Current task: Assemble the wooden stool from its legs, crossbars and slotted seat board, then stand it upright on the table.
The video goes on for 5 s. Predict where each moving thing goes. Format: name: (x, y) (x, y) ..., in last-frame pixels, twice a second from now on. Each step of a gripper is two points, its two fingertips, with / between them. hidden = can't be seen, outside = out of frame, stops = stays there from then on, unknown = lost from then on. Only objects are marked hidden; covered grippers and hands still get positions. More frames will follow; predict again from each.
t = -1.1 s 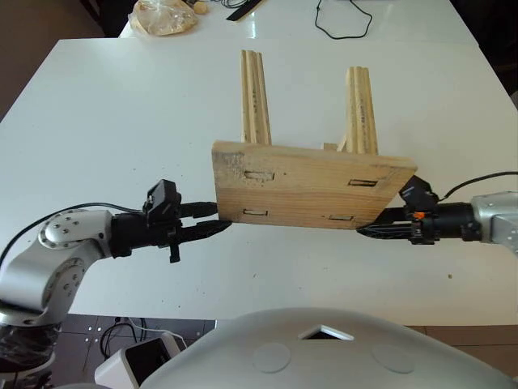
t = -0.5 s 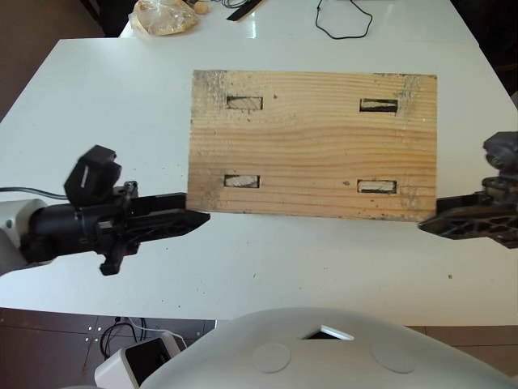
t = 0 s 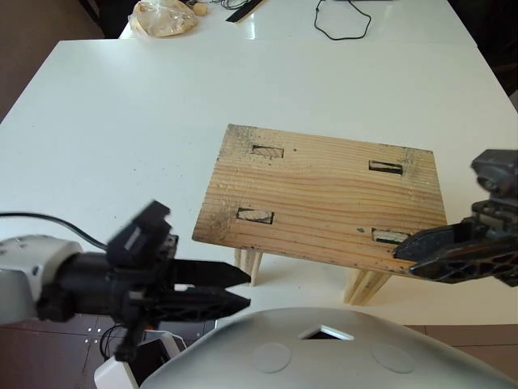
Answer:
wooden stool: (321, 207) (294, 152) (280, 103) (277, 93) stops
left gripper: (251, 278)/(251, 302) (261, 212)/(265, 228) (259, 154)/(264, 166) (229, 159)/(231, 173) (150, 122)/(163, 125) (174, 144)/(196, 143) (181, 140)/(203, 139) (188, 135)/(210, 135) (191, 132)/(214, 131) (193, 130)/(215, 129) (195, 129)/(218, 128)
right gripper: (393, 254)/(409, 270) (344, 148)/(345, 160) outside outside (430, 98)/(417, 98) (402, 140)/(385, 139) (400, 135)/(382, 134) (398, 129)/(379, 129) (397, 122)/(377, 121) (396, 114)/(376, 112) (399, 117)/(379, 116)

